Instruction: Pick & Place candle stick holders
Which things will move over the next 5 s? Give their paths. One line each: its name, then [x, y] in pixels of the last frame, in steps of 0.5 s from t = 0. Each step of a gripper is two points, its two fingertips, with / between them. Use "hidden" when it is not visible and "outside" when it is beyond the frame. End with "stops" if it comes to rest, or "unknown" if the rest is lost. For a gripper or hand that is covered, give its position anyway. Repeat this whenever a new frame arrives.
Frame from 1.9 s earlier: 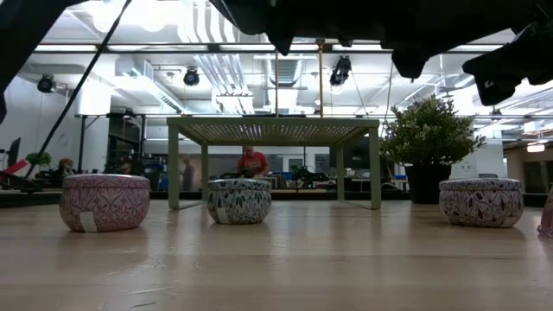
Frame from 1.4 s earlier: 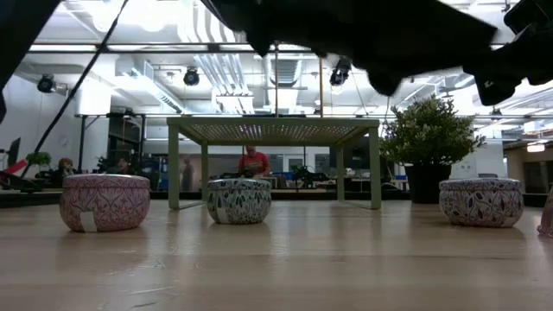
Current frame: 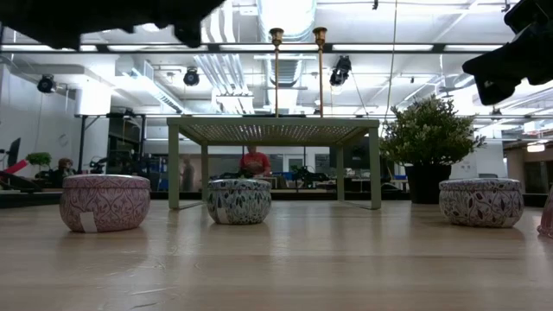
robot's left gripper: outside outside [484, 4]/outside [312, 1]/outside outside outside outside outside outside outside outside
robot's right gripper: [464, 68]/[464, 68] [464, 67]/[464, 68] [464, 67]/[464, 67] [465, 31]/[465, 32] [528, 4]/[528, 4] outside outside outside outside outside outside

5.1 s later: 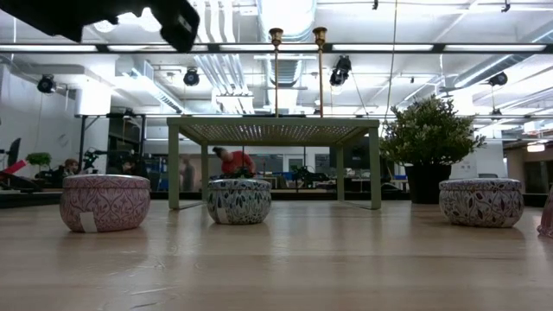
brass candlestick holder: hidden [544, 7] [484, 28] [323, 33] [250, 39] [225, 35] [226, 36] [226, 36] [225, 36] [223, 36] [220, 38]
robot's left gripper: outside [161, 1]/outside [150, 18]/[148, 17] [177, 16]/outside [209, 9]/outside [238, 5]/outside outside outside outside outside outside

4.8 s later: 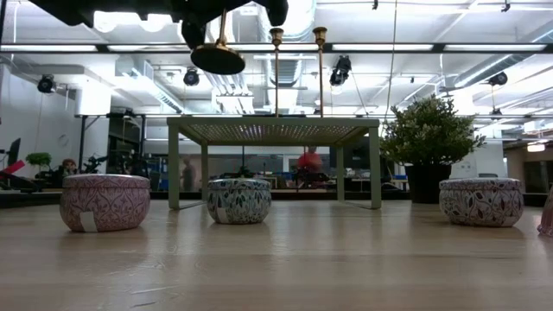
brass candlestick holder: [221, 36] [219, 40] [228, 70] [235, 83] stops
robot's left gripper: outside [238, 22]/[239, 21] [241, 70]/[242, 69] [250, 94]/[251, 94] [246, 102]/[251, 99] [216, 93]/[218, 85] [212, 20]/[211, 20] [269, 20]/[269, 20] [349, 38]/[349, 38] [420, 57]/[420, 57] [371, 35]/[371, 34]

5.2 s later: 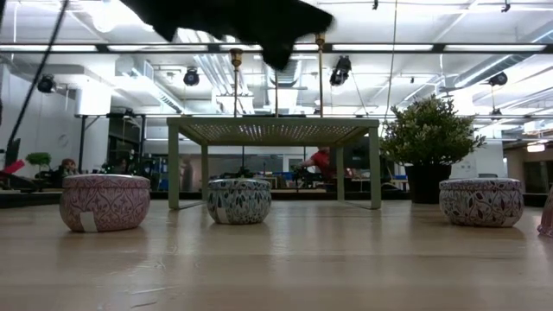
robot's left gripper: [329, 18]/[329, 18] outside outside [174, 6]/[174, 5] [178, 16]/[177, 16] [164, 26]/[163, 25] [168, 55]/[167, 54] [180, 53]/[179, 52] [209, 47]/[209, 46] [280, 51]/[280, 50] [318, 56]/[319, 55]

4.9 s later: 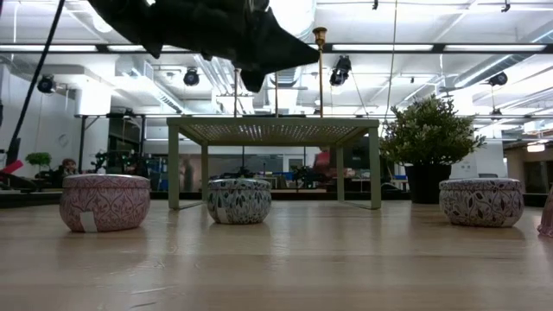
robot's left gripper: [318, 55]/[318, 54] [313, 73]/[314, 66] [312, 80]/[315, 61] [312, 79]/[315, 60] [313, 70]/[312, 47] [314, 66]/[311, 43] [332, 55]/[328, 28] [298, 87]/[284, 64] [204, 98]/[185, 74] [323, 50]/[314, 22] [429, 77]/[432, 60]

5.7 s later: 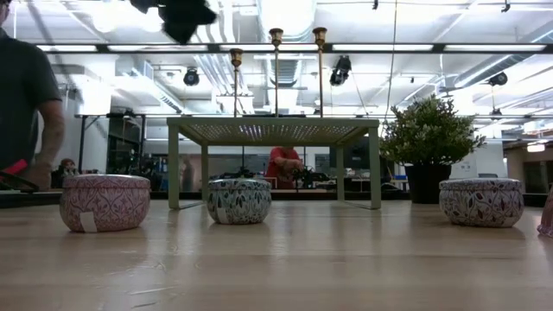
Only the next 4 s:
blue patterned candle tin: [239, 201] [239, 201] [239, 201] [239, 201] [271, 159] [302, 116] [327, 81] [330, 74] [326, 99]
robot's left gripper: [216, 16]/[206, 3] [206, 44]/[198, 31] [240, 133]/[228, 116] [238, 188]/[219, 180] [252, 199]/[241, 195] [277, 168]/[269, 157] [329, 78]/[339, 51] [324, 69]/[340, 50] [315, 102]/[333, 91]

